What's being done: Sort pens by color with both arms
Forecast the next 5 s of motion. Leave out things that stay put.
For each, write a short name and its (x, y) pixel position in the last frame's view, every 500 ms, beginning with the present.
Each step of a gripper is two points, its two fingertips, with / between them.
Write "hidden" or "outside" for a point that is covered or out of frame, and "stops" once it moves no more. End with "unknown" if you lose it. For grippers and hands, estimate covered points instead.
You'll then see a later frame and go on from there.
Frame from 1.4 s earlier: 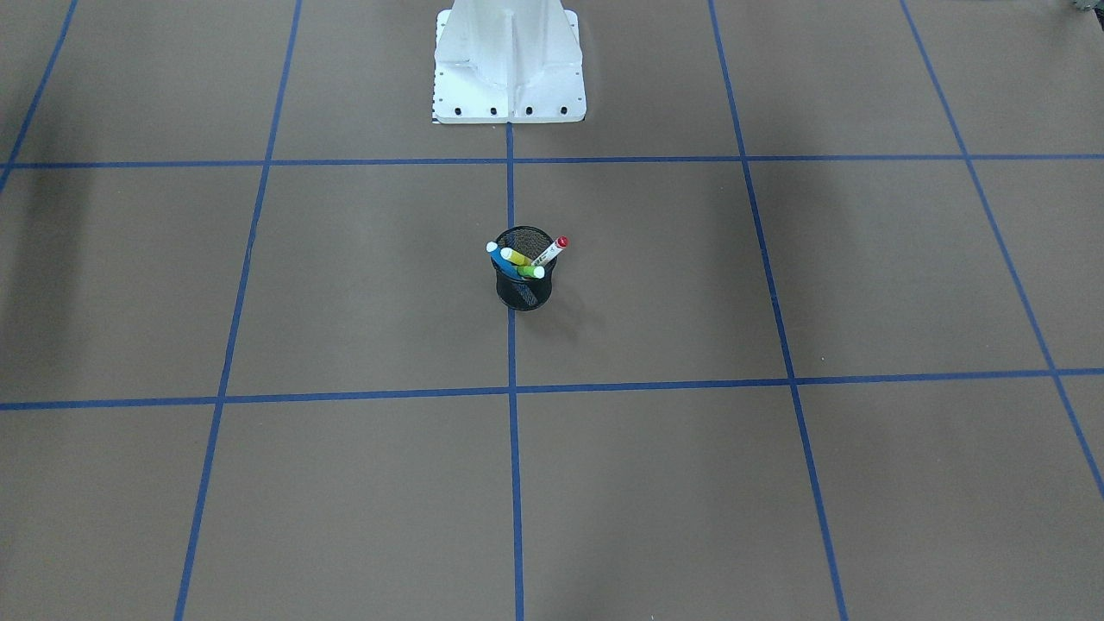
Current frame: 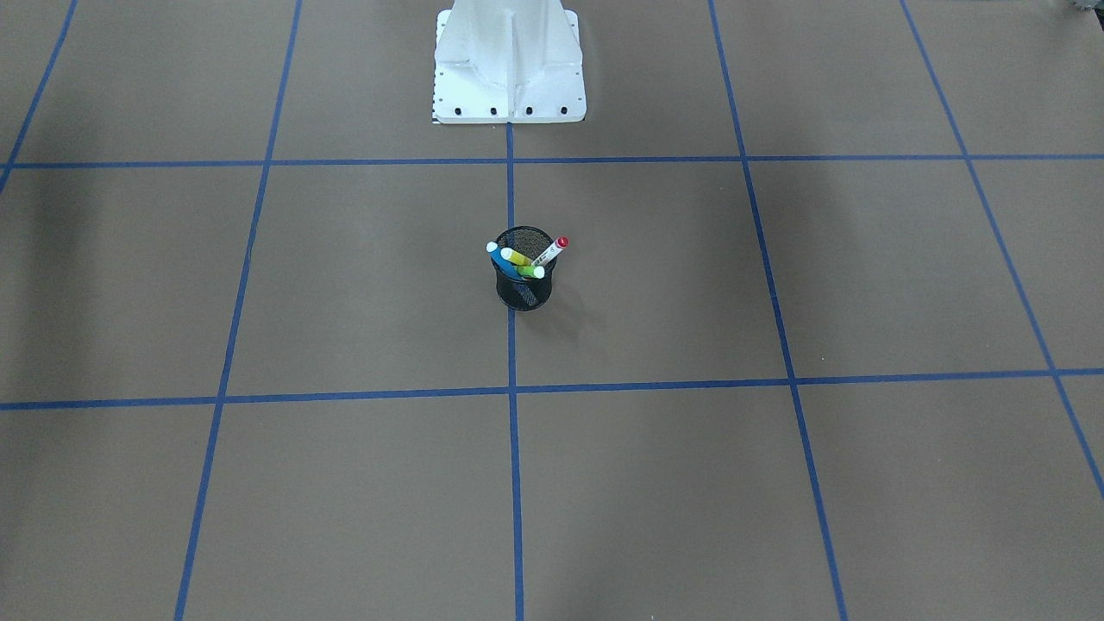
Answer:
robot's right gripper: outside outside outside (96, 294)/(7, 336) (243, 271)/(166, 305) (346, 243)/(273, 271) (444, 217)/(378, 238) (495, 232)/(444, 244) (508, 252)/(467, 261) (501, 265)/(461, 274) (509, 253)/(470, 263)

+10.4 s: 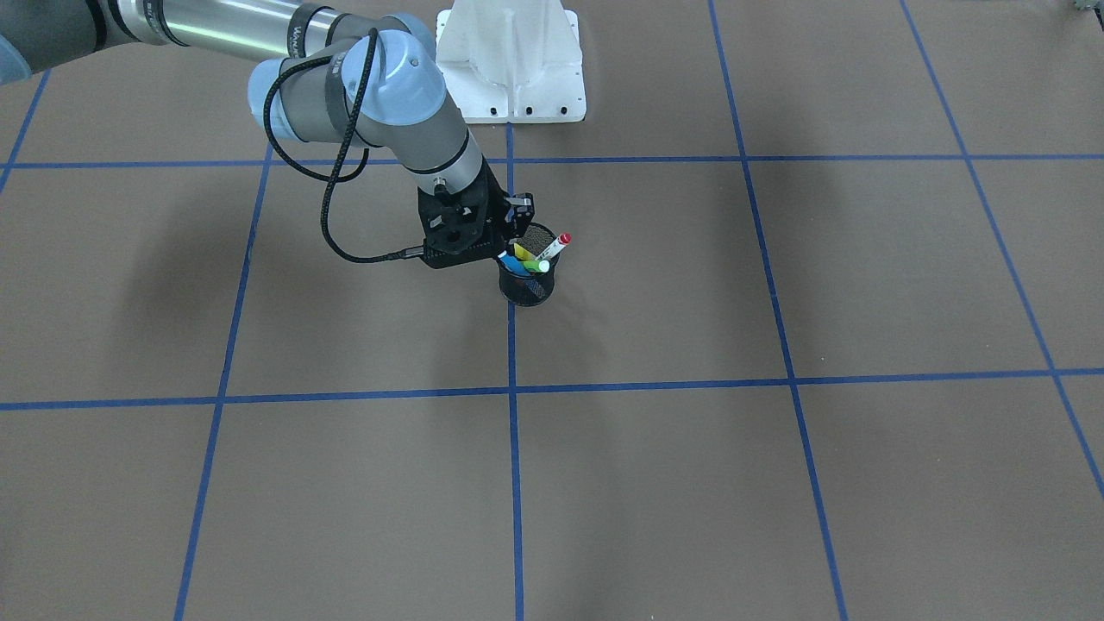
blue pen: (519, 271) (523, 266) (514, 258) (496, 248) (465, 269) (408, 348) (379, 395) (365, 426) (351, 458) (350, 467) (360, 460)
robot's right gripper: (509, 252)/(498, 254) (510, 248)/(498, 251) (510, 207)/(497, 211) (494, 181)/(480, 185) (443, 243)/(428, 245) (384, 333)/(367, 333) (357, 424)/(341, 422) (327, 457)/(312, 455) (338, 440)/(324, 437) (357, 434)/(323, 427) (386, 425)/(315, 414)

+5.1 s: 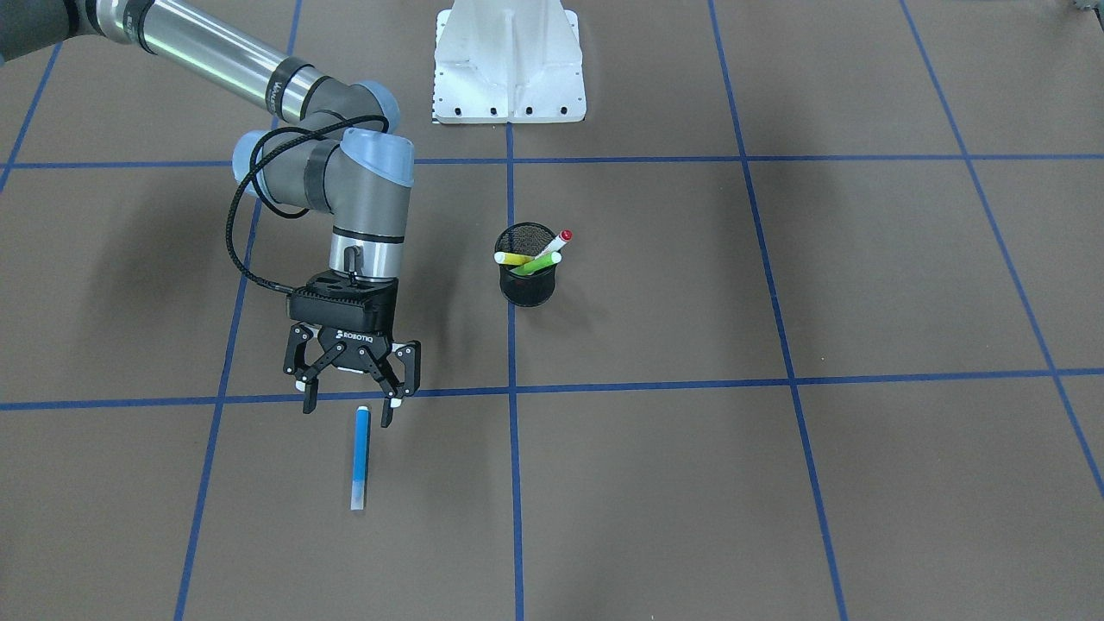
robot's left gripper: outside outside outside (1036, 275)/(957, 234) (843, 292)/(772, 251) (727, 297)/(654, 260) (640, 293)/(572, 262) (608, 269)/(554, 241) (596, 253)/(555, 228) (580, 239)/(544, 214) (583, 241)/(549, 218)
robot's right gripper: (389, 424)/(316, 413) (382, 394)/(304, 386) (327, 345)/(240, 343) (246, 327)/(151, 327) (159, 327)/(61, 327) (137, 316)/(41, 315) (135, 316)/(39, 314) (131, 318)/(36, 315) (127, 320)/(32, 316) stops

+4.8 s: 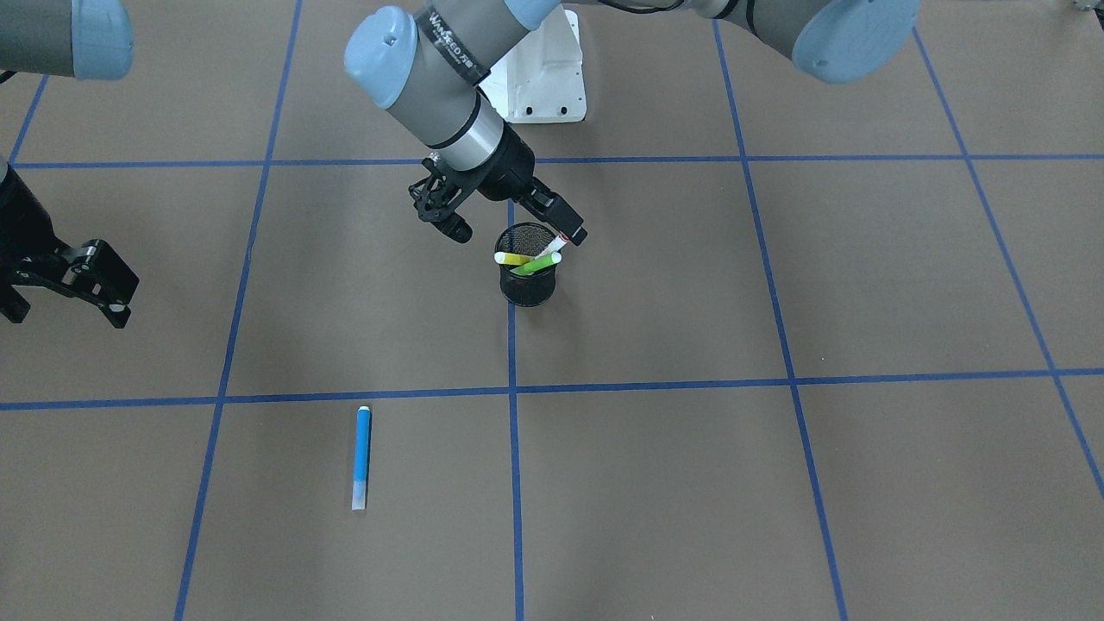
red and white pen: (540, 262) (540, 262) (540, 262) (539, 264) (538, 266) (538, 266) (538, 267) (539, 257) (541, 239) (530, 244) (510, 266)
black mesh pen cup: (528, 266) (528, 266) (528, 266) (528, 266) (528, 266) (528, 266) (528, 266) (529, 274) (531, 289) stops
green pen: (535, 267) (535, 267) (535, 267) (535, 267) (535, 268) (534, 268) (533, 269) (534, 277) (537, 291) stops
yellow pen: (523, 262) (523, 262) (523, 262) (523, 262) (523, 262) (523, 262) (523, 262) (523, 270) (524, 285) stops
robot's left gripper: (581, 240)/(546, 215) (585, 245)/(553, 223) (585, 255)/(554, 232) (579, 260)/(552, 240) (579, 258)/(557, 241) (578, 256)/(556, 240) (574, 253)/(559, 242) (571, 234)/(563, 229) (571, 213)/(564, 208) (577, 177)/(569, 172) (574, 204)/(563, 199)
robot's right gripper: (122, 322)/(28, 317) (120, 323)/(25, 319) (118, 326)/(24, 322) (117, 329)/(23, 324) (116, 329)/(22, 325) (116, 329)/(22, 325) (115, 330)/(21, 325) (113, 330)/(18, 325) (112, 330)/(18, 325) (110, 330)/(15, 326) (76, 333)/outside

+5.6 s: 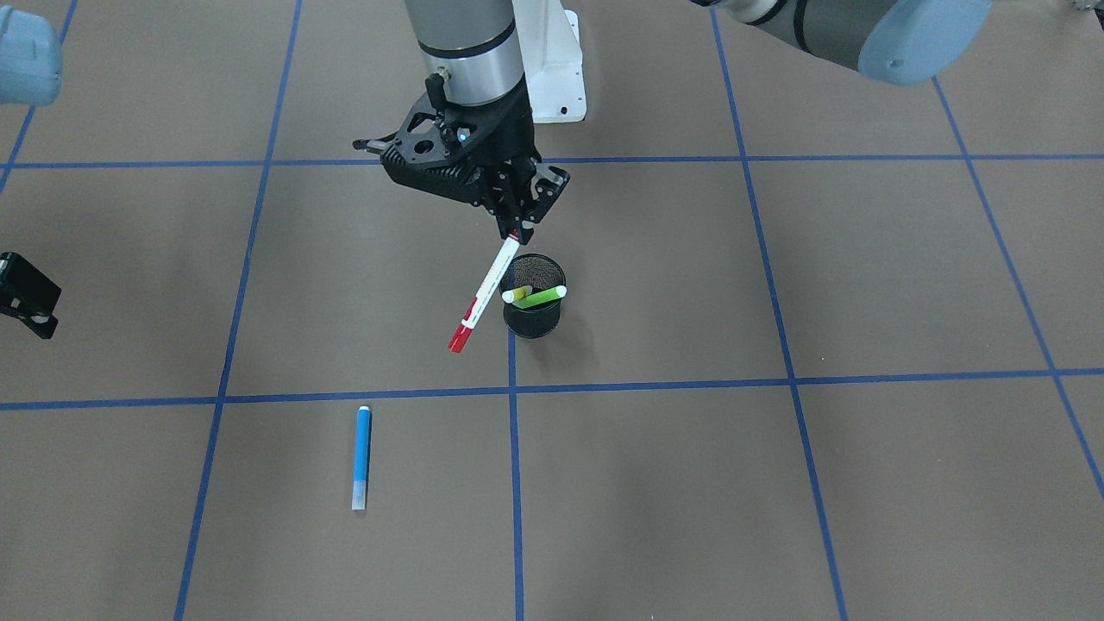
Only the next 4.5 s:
red and white pen: (485, 293) (460, 353) (434, 414) (415, 461) (418, 451) (421, 442) stops
robot's left gripper: (505, 260)/(491, 256) (466, 322)/(451, 322) (441, 385)/(426, 386) (428, 400)/(414, 402) (426, 391)/(409, 394) (433, 384)/(388, 388) (419, 354)/(347, 357) (418, 306)/(342, 303) (506, 311)/(430, 297) (616, 306)/(541, 284)
robot's right gripper: (40, 330)/outside (15, 325)/outside (11, 323)/outside (9, 324)/outside (8, 327)/outside (8, 328)/outside (10, 327)/outside (21, 318)/outside (86, 316)/outside (195, 300)/(103, 321)

